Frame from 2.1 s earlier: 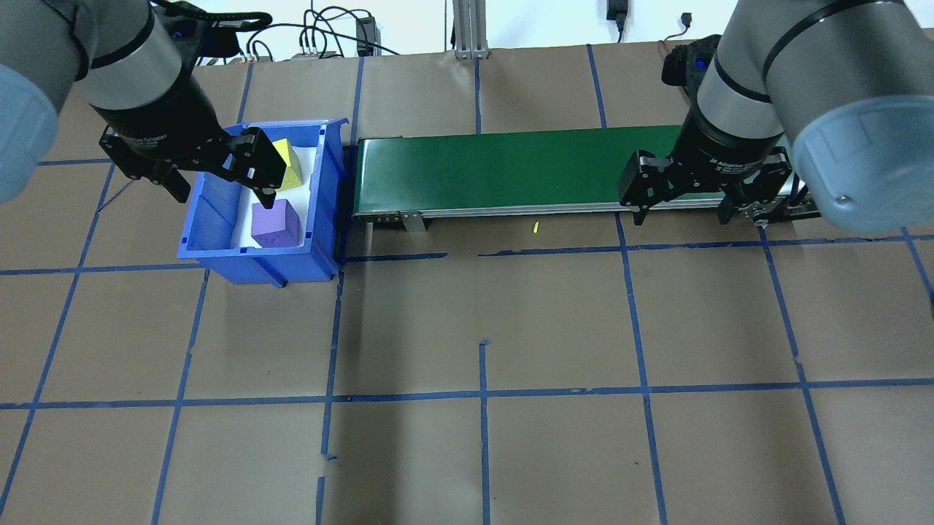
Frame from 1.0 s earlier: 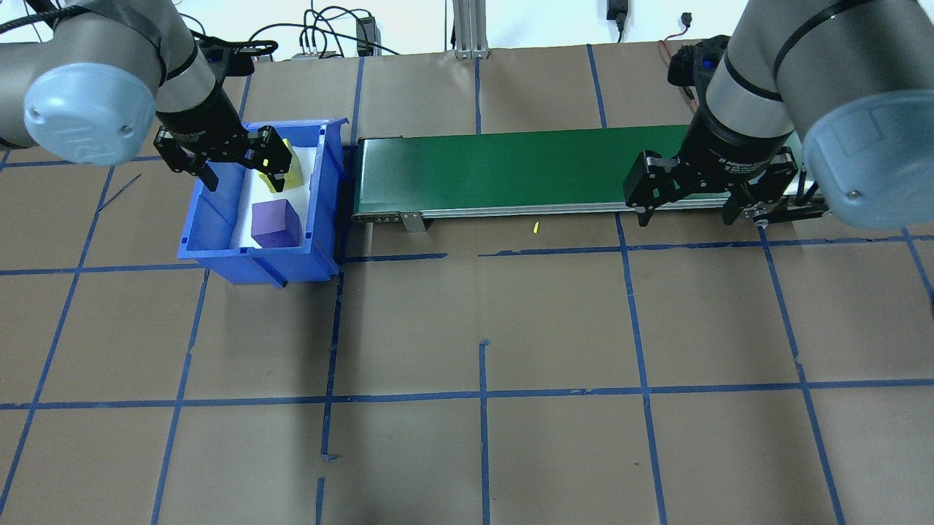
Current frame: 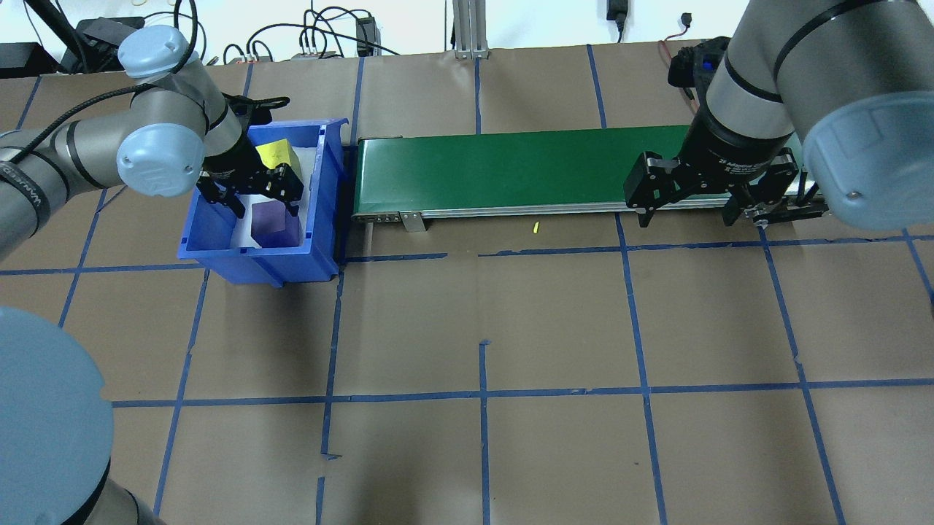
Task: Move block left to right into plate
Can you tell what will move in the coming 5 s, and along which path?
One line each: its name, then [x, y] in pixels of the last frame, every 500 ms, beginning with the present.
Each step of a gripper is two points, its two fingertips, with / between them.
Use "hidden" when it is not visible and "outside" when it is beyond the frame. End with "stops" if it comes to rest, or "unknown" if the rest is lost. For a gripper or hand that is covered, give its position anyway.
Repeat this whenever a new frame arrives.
purple block: [274, 223] [273, 220] [289, 185] [324, 135] [384, 144] [405, 158] [424, 157] [442, 156] [461, 156] [481, 155] [502, 154]
robot's left gripper: [248, 215]/[292, 214] [275, 219]/[284, 219] [254, 178]/[267, 178] [312, 125]/[326, 126] [364, 135]/[405, 134] [370, 149]/[421, 148] [318, 126]/[374, 125] [256, 147]/[309, 141] [258, 163]/[308, 156] [275, 168]/[287, 166] [267, 153]/[280, 151]
robot's right gripper: [644, 220]/[723, 219] [644, 220]/[722, 219] [645, 220]/[723, 219] [645, 219]/[723, 218] [645, 219]/[723, 218] [642, 217]/[720, 217] [597, 182]/[664, 187] [555, 135]/[610, 147] [536, 132]/[585, 149] [531, 140]/[579, 159] [528, 145]/[575, 165]

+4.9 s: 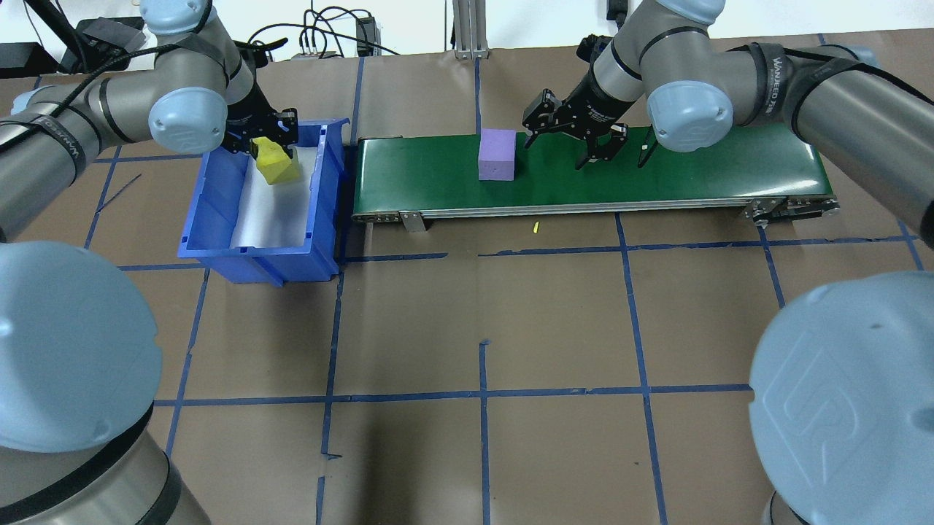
purple block: [498, 155] [517, 153] [538, 153] [556, 154] [574, 148] [650, 121] [842, 118] hidden hidden hidden hidden
yellow block: [276, 160] [290, 138] [368, 145] [398, 172] [413, 169] [433, 169] [455, 168] [473, 166] [495, 166] [515, 165] [534, 164]
robot's left gripper: [271, 160]/[283, 158] [281, 135]/[295, 132] [358, 143]/[374, 142] [372, 166]/[424, 166] [348, 149]/[404, 151] [229, 146]/[302, 144] [207, 179]/[284, 176] [196, 189]/[275, 184] [184, 185]/[264, 178] stops
robot's right gripper: [528, 144]/[575, 165] [527, 144]/[574, 165] [528, 144]/[575, 166] [529, 149]/[574, 168] [557, 154]/[578, 159] [636, 128]/[658, 125] [859, 143]/[881, 128] outside outside outside [842, 187]/[897, 174]

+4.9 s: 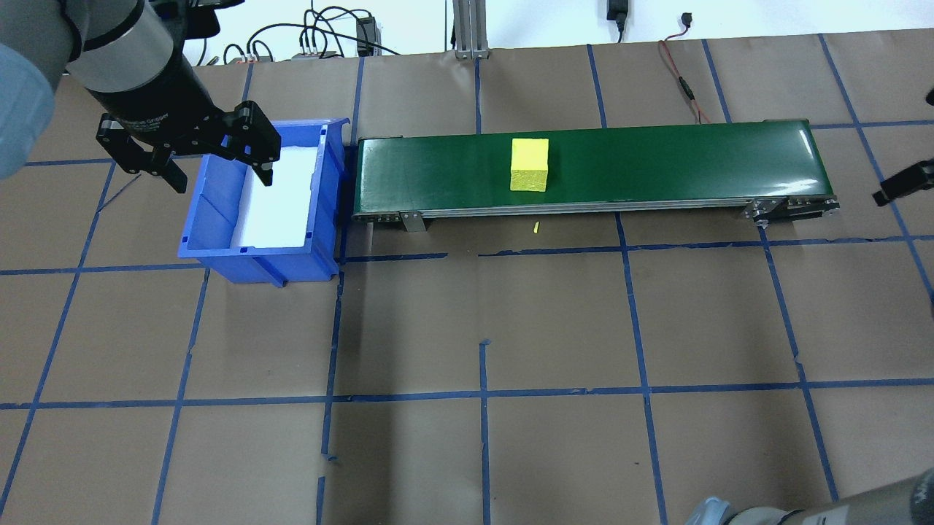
yellow block: [530, 165] [551, 163] [571, 162] [590, 162] [610, 161] [630, 160] [643, 158] [714, 133] [835, 122] hidden hidden
robot's right gripper: [880, 200]/[933, 184] [722, 165]/[777, 163] [646, 149]/[698, 159] [619, 137]/[667, 153] [612, 135]/[659, 152] [609, 139]/[654, 156] [626, 149]/[649, 154] [689, 122]/[714, 113] [854, 130]/[875, 113] outside outside

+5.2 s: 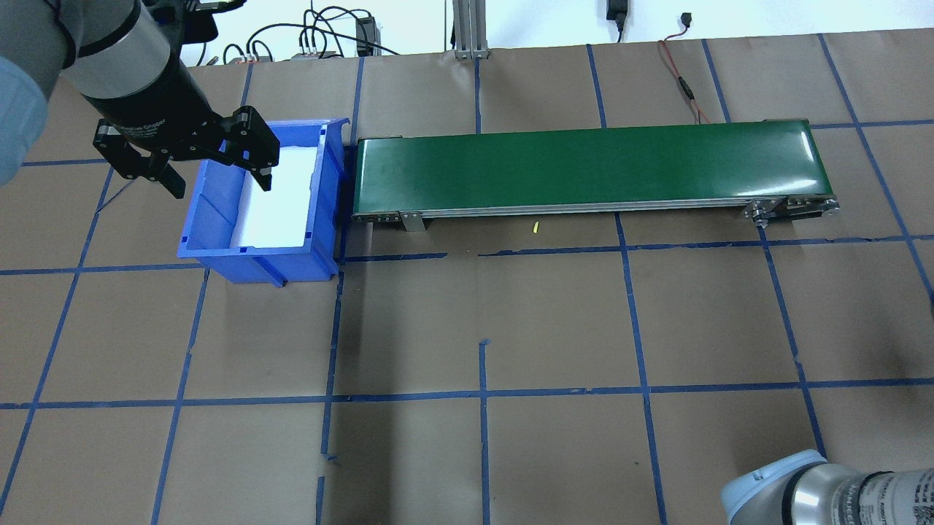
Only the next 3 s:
robot's right gripper: outside outside outside [910, 248]/outside [724, 165]/[788, 161] [615, 164]/[686, 160] [623, 177]/[697, 171]

